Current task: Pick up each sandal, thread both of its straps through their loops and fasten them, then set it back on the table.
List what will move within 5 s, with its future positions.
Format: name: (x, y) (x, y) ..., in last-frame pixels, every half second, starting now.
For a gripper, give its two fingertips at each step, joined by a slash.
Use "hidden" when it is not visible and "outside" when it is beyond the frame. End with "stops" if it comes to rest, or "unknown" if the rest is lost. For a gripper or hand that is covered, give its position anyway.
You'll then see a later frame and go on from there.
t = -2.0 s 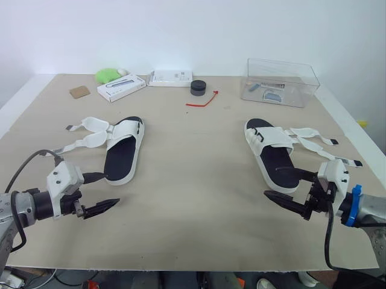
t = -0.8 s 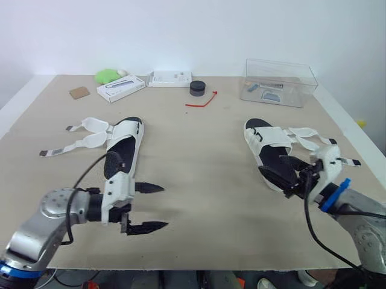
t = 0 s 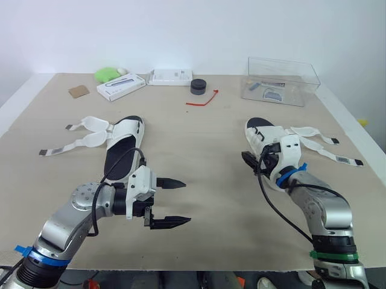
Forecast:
white and black strapped sandal: (271, 154) (271, 154) (245, 152) (221, 182) (220, 190) (220, 191) (220, 189) stops
left gripper: (186, 185)/(191, 219) (185, 179)/(192, 213) (176, 173)/(183, 204) (172, 178)/(180, 210) (173, 180)/(182, 213) (174, 179)/(181, 213) (172, 175)/(178, 206) (177, 172)/(180, 181) (179, 184)/(182, 187) (180, 189)/(184, 190) (181, 189)/(184, 190)
right gripper: (263, 150)/(242, 152) (257, 148)/(253, 146) (234, 154)/(230, 155) (223, 197)/(220, 198) (223, 208)/(220, 209) (230, 197)/(221, 216) (233, 190)/(241, 222) (242, 155)/(233, 170) (224, 147)/(219, 149) (219, 141)/(214, 135) (220, 135)/(216, 131)

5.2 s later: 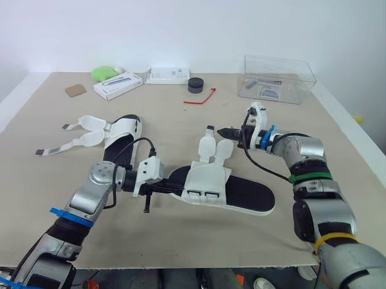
left gripper: (181, 189)/(184, 190) (182, 188)/(185, 188) (184, 185)/(187, 185) (185, 186)/(188, 185) (185, 186)/(189, 185) stops
right gripper: (218, 132)/(217, 131) (210, 167)/(212, 162) (211, 160)/(210, 159) (223, 172)/(221, 176) (234, 183)/(232, 192) (242, 190)/(239, 202) (235, 178)/(233, 185) (228, 167)/(226, 167) (217, 170)/(216, 170) (213, 177)/(211, 177) (212, 178)/(211, 177)

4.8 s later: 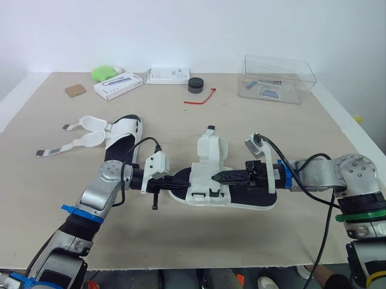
white and black strapped sandal: (220, 185) (220, 185) (221, 185) (221, 185) (221, 186) (223, 190) (225, 191) stops
right gripper: (212, 178)/(211, 178) (213, 177)/(211, 177) (213, 177)/(212, 176) (214, 177)/(213, 176) (215, 178)/(214, 178) (216, 183)/(215, 183) (218, 184)/(217, 183) (217, 184)/(216, 183) (216, 184)/(215, 183) (215, 184)/(214, 184) (218, 187)/(217, 186)

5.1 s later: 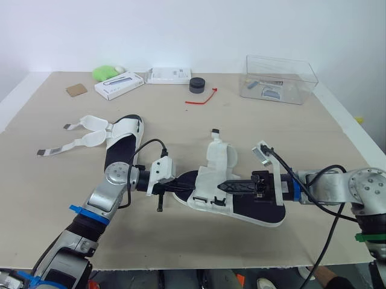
white and black strapped sandal: (227, 194) (228, 196) (229, 199) (229, 200) (230, 200) (230, 201) stops
right gripper: (218, 187)/(217, 187) (218, 189)/(217, 189) (216, 192)/(215, 191) (215, 188)/(214, 187) (214, 184)/(213, 183) (215, 184)/(213, 184) (218, 187)/(217, 186) (221, 189)/(219, 188) (216, 189)/(214, 189) (215, 194)/(213, 194) (239, 197)/(232, 207)

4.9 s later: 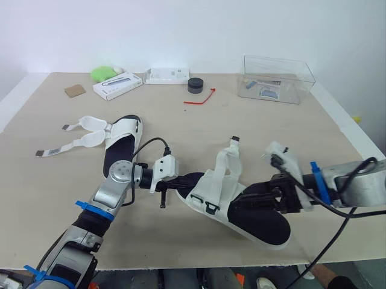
white and black strapped sandal: (230, 204) (223, 195) (213, 179) (209, 172) (211, 174) (211, 174) (211, 173) (211, 174) stops
left gripper: (192, 185)/(196, 185) (187, 182)/(191, 181) (181, 177)/(184, 176) (180, 175)/(182, 173) (180, 175)/(183, 173) (181, 175)/(184, 173) (182, 175)/(184, 173) stops
right gripper: (239, 194)/(230, 204) (232, 196)/(227, 206) (214, 182)/(211, 183) (213, 170)/(210, 172) (234, 170)/(232, 180) (219, 181)/(216, 188) (209, 186)/(207, 189) (211, 197)/(210, 197) (218, 219)/(217, 220) (225, 238)/(224, 239) (240, 239)/(237, 251)

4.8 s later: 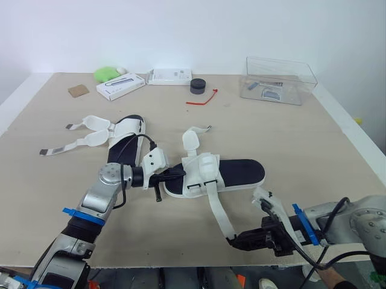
right gripper: (230, 241)/(229, 243) (252, 236)/(246, 260) (235, 226)/(228, 233) (219, 216)/(210, 206) (213, 209)/(207, 201) (209, 195)/(208, 193) (207, 156)/(204, 158) (215, 146)/(207, 151) (223, 135)/(210, 145) (213, 141)/(207, 148) (207, 144)/(204, 149)

